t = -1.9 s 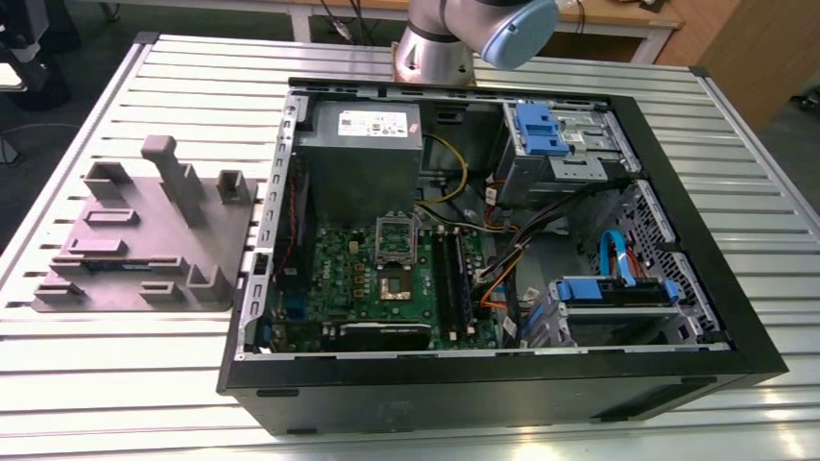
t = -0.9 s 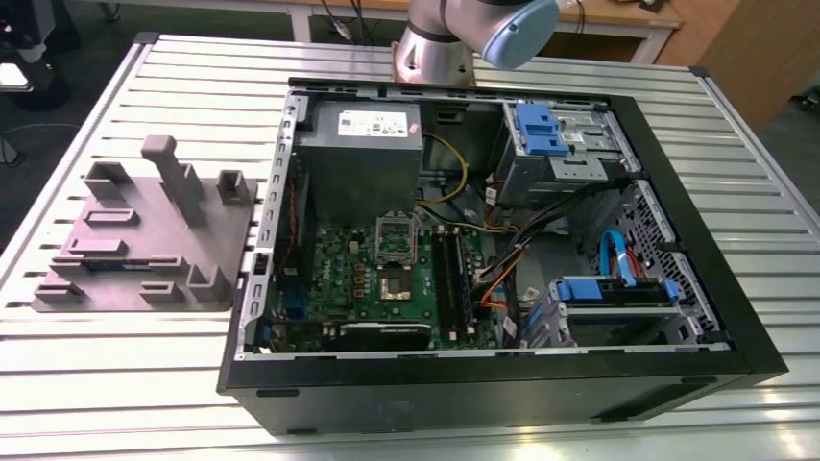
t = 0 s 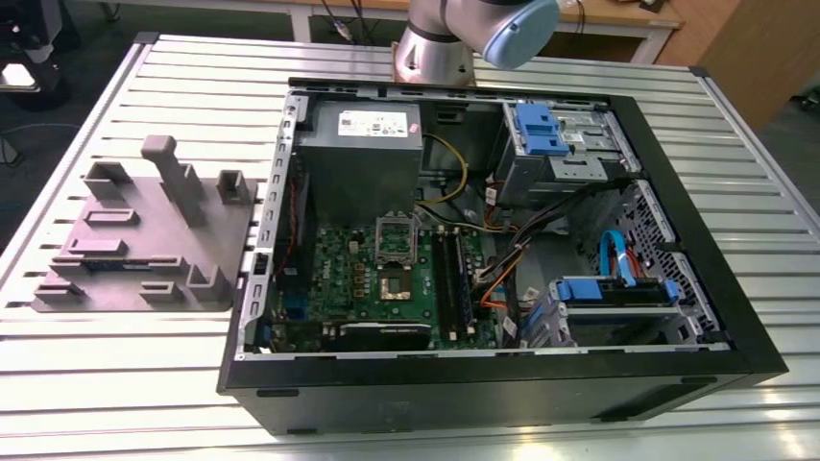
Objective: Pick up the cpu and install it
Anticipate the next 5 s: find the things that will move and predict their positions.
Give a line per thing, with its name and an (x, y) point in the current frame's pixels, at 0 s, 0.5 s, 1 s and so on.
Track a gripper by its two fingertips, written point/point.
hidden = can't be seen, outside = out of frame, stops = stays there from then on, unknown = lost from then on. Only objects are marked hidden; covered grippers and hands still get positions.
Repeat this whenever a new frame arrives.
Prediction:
square silver CPU: (15, 77) (19, 78) (23, 78) (25, 78) (27, 78) (29, 78) (32, 78) (36, 78) (41, 79) (45, 79) (49, 79)
gripper: (56, 99)/(10, 99) (59, 99)/(13, 99) (61, 99)/(15, 100) (64, 99)/(18, 100) (66, 99)/(20, 100) (68, 99)/(22, 100) (70, 99)/(24, 100) (74, 99)/(28, 100) (79, 99)/(33, 100) (83, 99)/(37, 100) (86, 99)/(40, 100)

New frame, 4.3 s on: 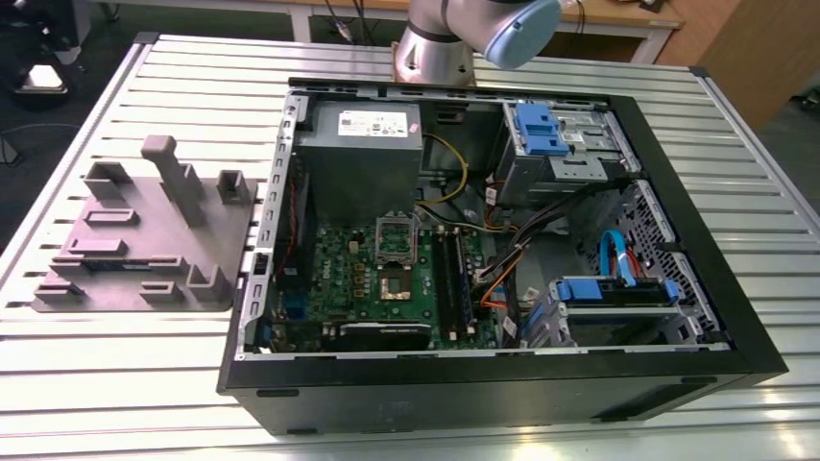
square silver CPU: (44, 79) (47, 79) (51, 79) (55, 79) (59, 79) (65, 80) (82, 80) (98, 81) (110, 81) (122, 82) (134, 83)
gripper: (81, 99)/(35, 100) (85, 99)/(39, 100) (88, 99)/(43, 100) (91, 99)/(46, 100) (94, 99)/(48, 100) (100, 99)/(54, 100) (114, 99)/(69, 100) (134, 100)/(89, 100) (151, 100)/(106, 100) (161, 100)/(117, 100) (168, 100)/(124, 100)

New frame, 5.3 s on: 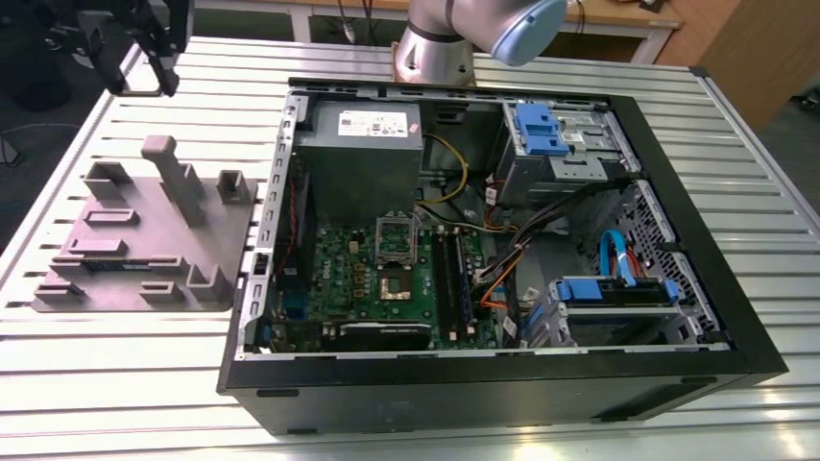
square silver CPU: (141, 83) (147, 83) (153, 83) (159, 84) (164, 84) (170, 84) (176, 85) (183, 85) (193, 85) (201, 86) (208, 86)
gripper: (173, 100)/(128, 101) (178, 100)/(134, 101) (184, 100)/(140, 101) (190, 100)/(146, 101) (196, 100)/(152, 101) (201, 100)/(158, 101) (206, 100)/(162, 101) (213, 100)/(169, 101) (223, 101)/(180, 101) (231, 101)/(188, 101) (237, 101)/(194, 101)

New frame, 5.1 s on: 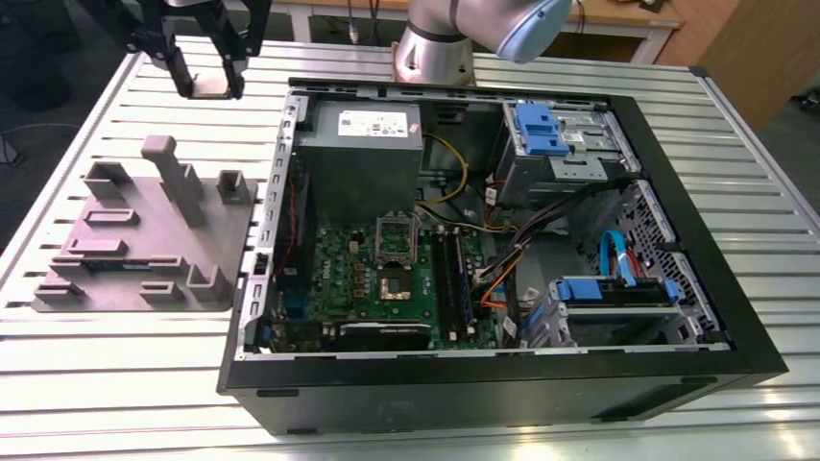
square silver CPU: (209, 86) (214, 86) (219, 86) (224, 86) (229, 87) (233, 87) (238, 87) (242, 87) (247, 87) (252, 87) (257, 88)
gripper: (238, 101)/(195, 101) (243, 101)/(200, 101) (247, 101)/(204, 101) (252, 101)/(209, 101) (256, 101)/(213, 101) (261, 101)/(218, 101) (266, 101)/(223, 101) (270, 101)/(227, 101) (274, 101)/(232, 102) (279, 101)/(236, 102) (283, 101)/(240, 102)

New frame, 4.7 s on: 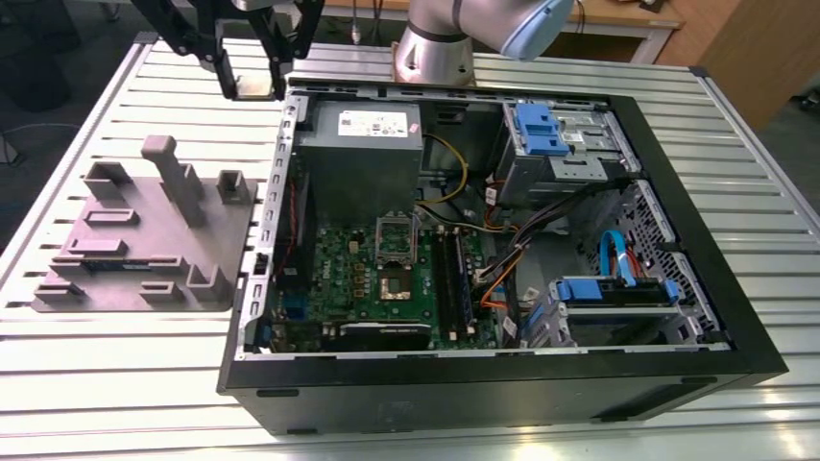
square silver CPU: (254, 87) (258, 88) (263, 88) (267, 88) (271, 88) (275, 88) (279, 88) (284, 88) (288, 88) (294, 89) (300, 89)
gripper: (280, 101)/(238, 102) (285, 101)/(242, 102) (289, 101)/(246, 102) (293, 101)/(251, 102) (297, 101)/(255, 102) (301, 101)/(259, 102) (305, 101)/(263, 102) (309, 101)/(267, 102) (313, 101)/(271, 102) (317, 101)/(275, 102) (322, 101)/(280, 102)

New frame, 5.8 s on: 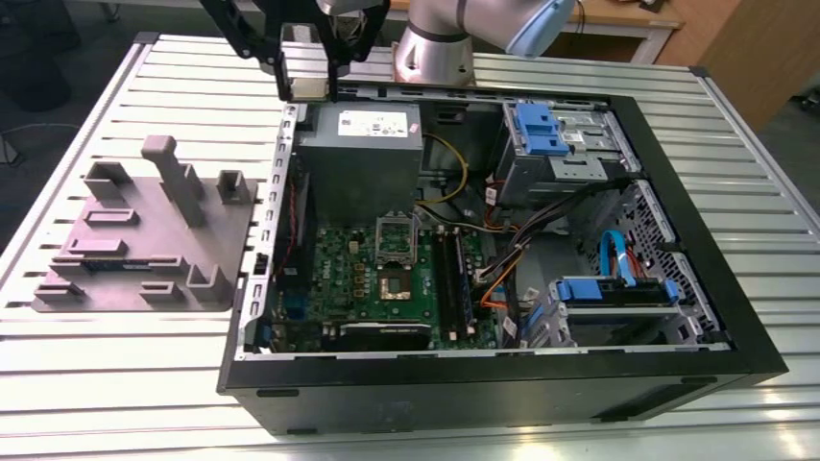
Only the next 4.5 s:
square silver CPU: (309, 90) (317, 90) (325, 90) (332, 91) (340, 91) (348, 92) (357, 92) (365, 92) (375, 92) (381, 92)
gripper: (333, 101)/(292, 102) (341, 102)/(300, 102) (348, 102)/(307, 102) (356, 102)/(314, 102) (363, 102)/(322, 102) (369, 102)/(329, 102) (377, 102)/(337, 102) (387, 102)/(346, 102) (396, 102)/(356, 103) (408, 102)/(368, 103)

